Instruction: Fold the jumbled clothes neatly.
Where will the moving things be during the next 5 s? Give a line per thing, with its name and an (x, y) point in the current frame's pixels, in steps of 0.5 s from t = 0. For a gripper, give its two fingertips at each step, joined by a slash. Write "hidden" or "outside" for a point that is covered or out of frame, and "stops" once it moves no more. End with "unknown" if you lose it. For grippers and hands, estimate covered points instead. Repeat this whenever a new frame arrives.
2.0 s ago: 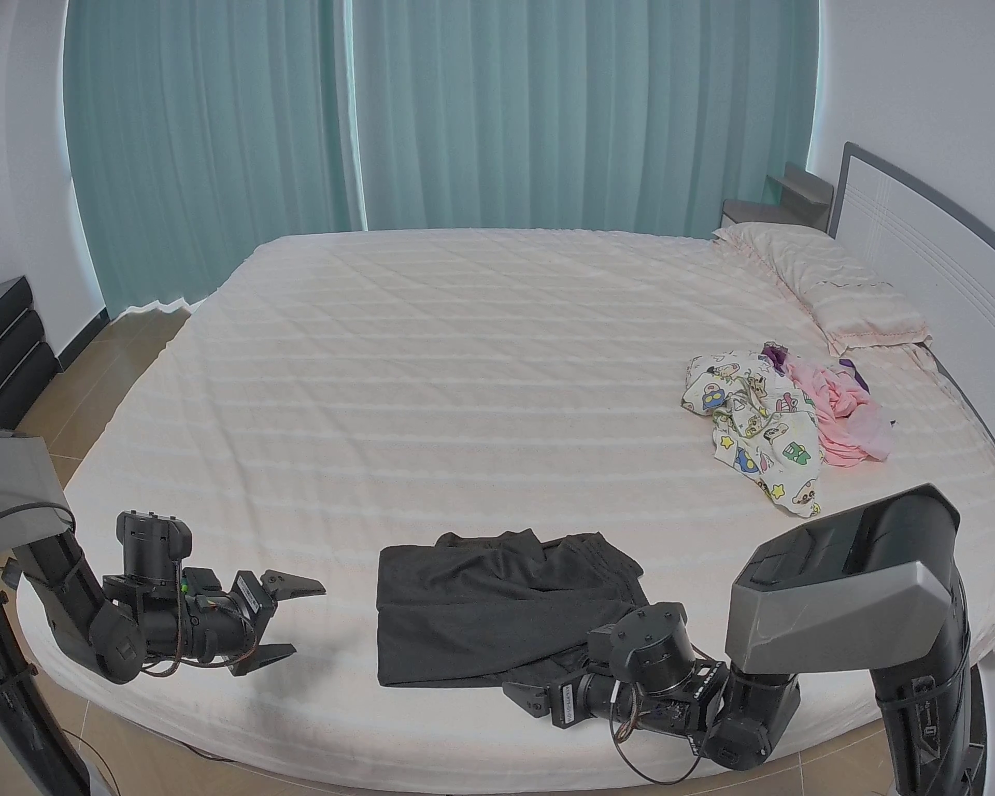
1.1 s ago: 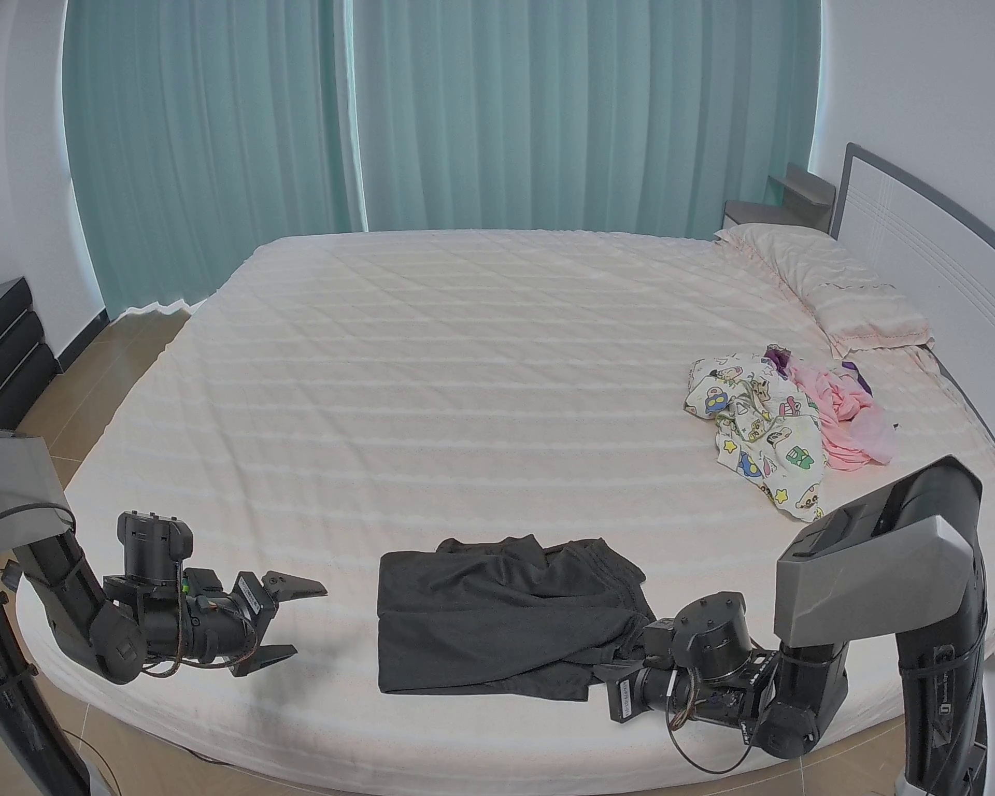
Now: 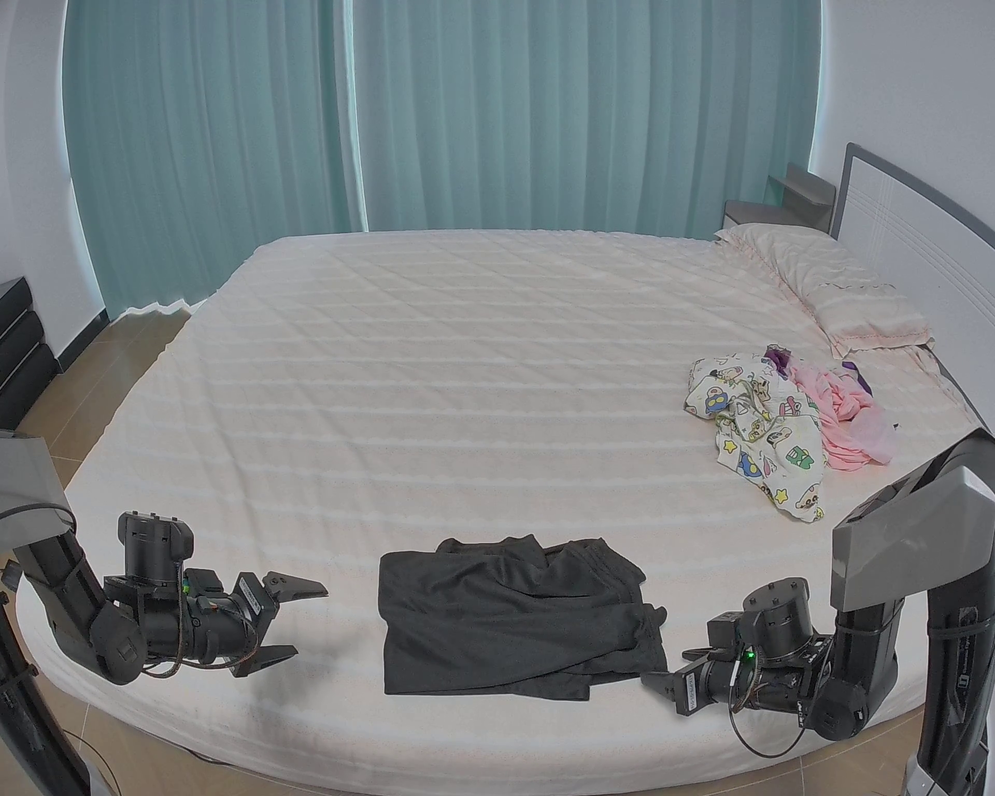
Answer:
robot's right gripper: (644, 673)/(686, 654) (615, 596)/(676, 582) (546, 563)/(605, 563) (539, 546)/(597, 548) (560, 550)/(581, 551) (595, 531)/(598, 531) (609, 519)/(612, 519) (619, 519)/(622, 520) (627, 518)/(630, 519) (611, 513)/(660, 526) (623, 562)/(676, 577)

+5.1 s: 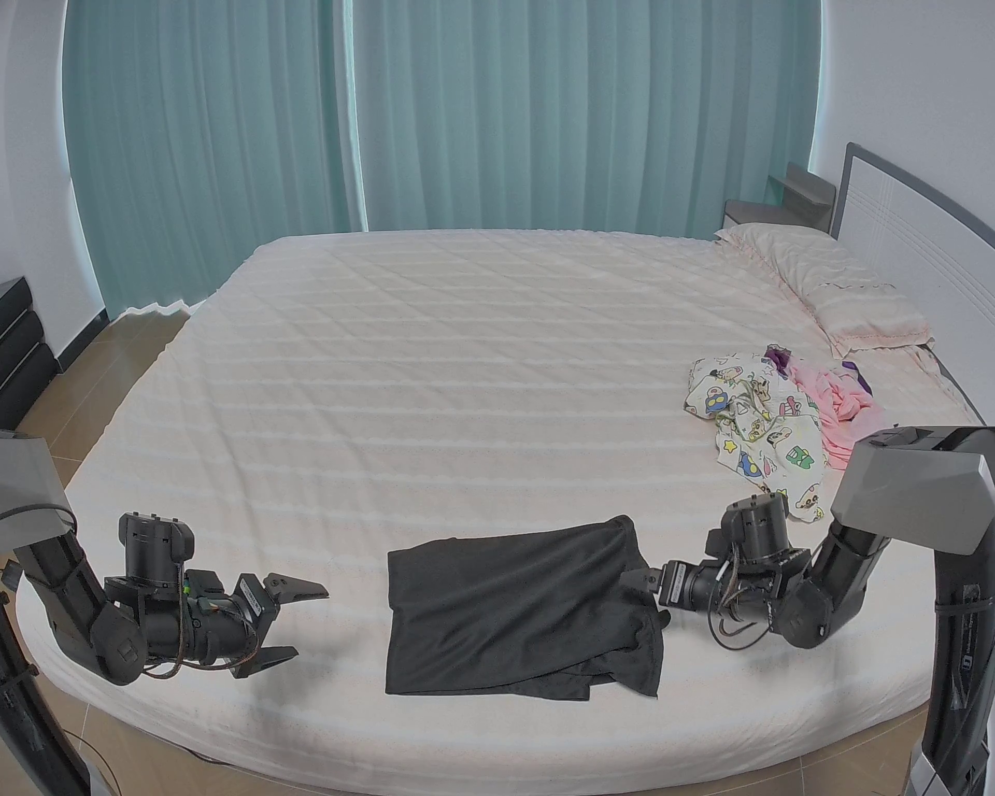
robot's left gripper: (295, 650)/(325, 593) (295, 650)/(325, 593) (295, 650)/(325, 593) (295, 650)/(325, 593) (295, 650)/(325, 592) (295, 652)/(325, 594) (296, 655)/(326, 597) (296, 655)/(326, 597) (295, 654)/(326, 597) (295, 654)/(326, 596) (314, 634)/(355, 585)
robot's right gripper: (625, 579)/(678, 592) (614, 641)/(668, 646) (657, 666)/(660, 666) (679, 672)/(683, 671) (648, 619)/(701, 618) (601, 520)/(654, 537) (590, 519)/(632, 533) (623, 509)/(626, 511) (638, 508)/(642, 510) (621, 506)/(672, 530) (657, 563)/(708, 584)

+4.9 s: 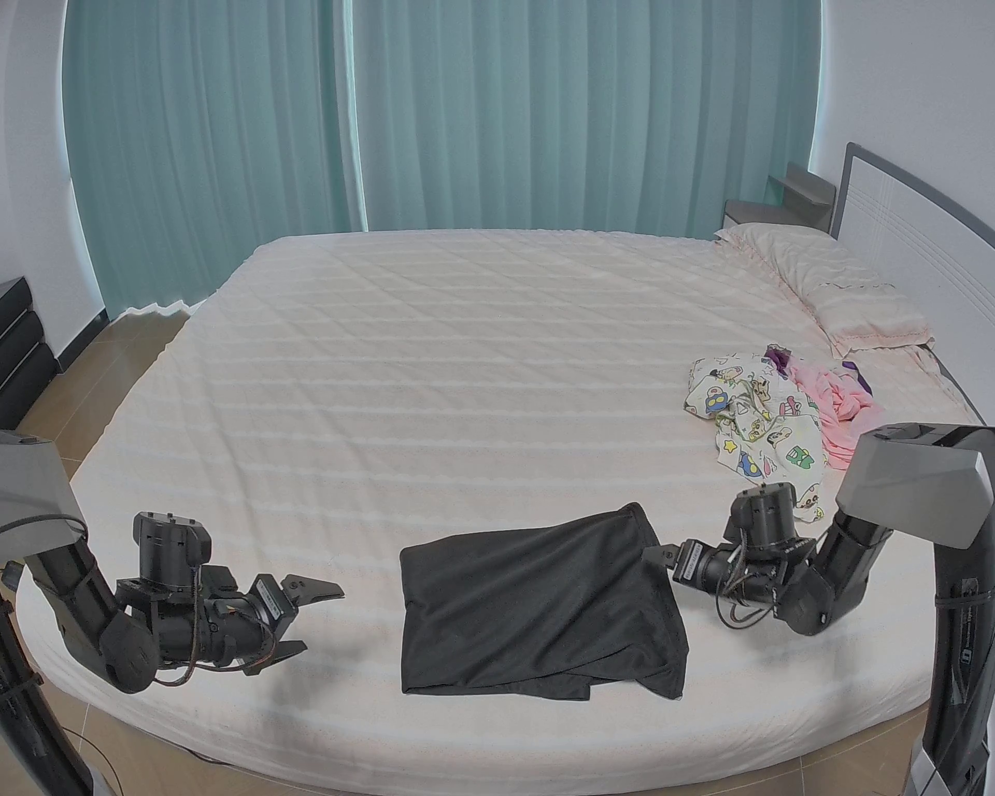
black shorts: (543, 608) (543, 608) (546, 633) (546, 639) (546, 639) (544, 639) (538, 642) (519, 648) (497, 652) stops
robot's left gripper: (305, 643)/(342, 591) (346, 615)/(397, 573) (364, 635)/(421, 602) (387, 646)/(450, 633) (416, 643)/(482, 633) (431, 644)/(436, 643) (407, 635)/(411, 633) (381, 637)/(385, 635) (357, 622)/(361, 621) (355, 620)/(359, 618) (317, 637)/(370, 608)
robot's right gripper: (649, 553)/(700, 576) (670, 580)/(718, 604) (669, 587)/(718, 611) (668, 590)/(717, 613) (669, 586)/(717, 610) (669, 587)/(718, 610) (669, 590)/(717, 613) (670, 589)/(717, 614) (671, 592)/(718, 616) (670, 593)/(717, 616) (643, 618)/(694, 635)

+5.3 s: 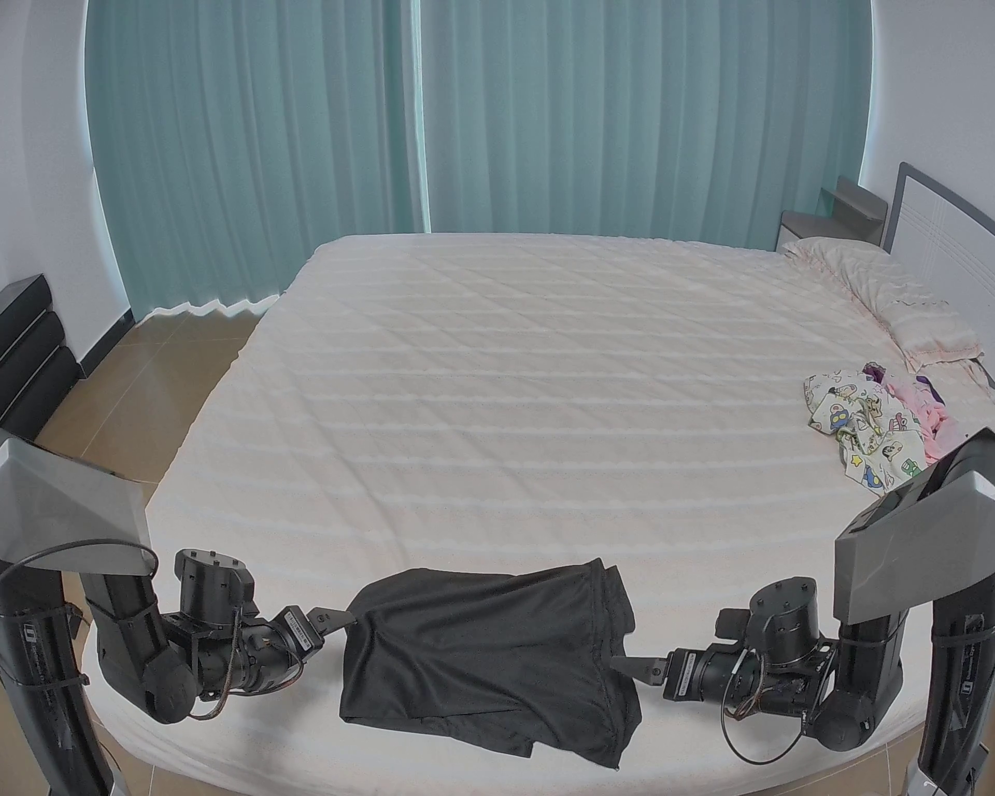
black shorts: (493, 659) (493, 636) (493, 632) (496, 633) (497, 633) (498, 633) (499, 633) (500, 632) (502, 629) stops
robot's right gripper: (615, 659)/(670, 663) (585, 703)/(644, 696) (596, 712)/(614, 710) (634, 717)/(638, 716) (613, 700)/(670, 690) (588, 576)/(644, 585) (553, 529)/(608, 549) (544, 529)/(596, 547) (587, 526)/(590, 527) (606, 516)/(609, 518) (605, 516)/(610, 517)

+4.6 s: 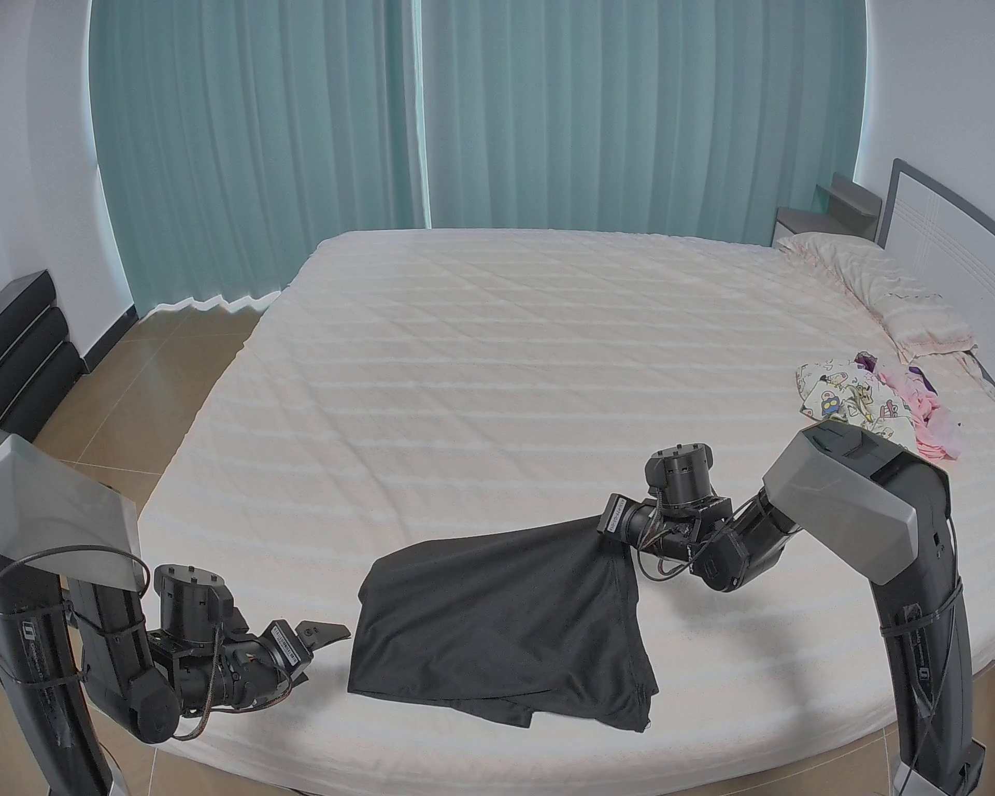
robot's left gripper: (304, 675)/(346, 632) (304, 675)/(346, 632) (303, 669)/(344, 626) (273, 616)/(314, 576) (218, 604)/(257, 574) (162, 672)/(198, 676) (96, 690)/(141, 717) (41, 663)/(100, 681) (20, 657)/(90, 682) (44, 663)/(117, 702) (50, 664)/(122, 705)
robot's right gripper: (606, 516)/(609, 517) (600, 513)/(615, 520) (614, 504)/(666, 530) (702, 507)/(752, 536) (818, 499)/(863, 523) (906, 577)/(945, 581) (938, 655)/(988, 626) (932, 673)/(987, 634) stops

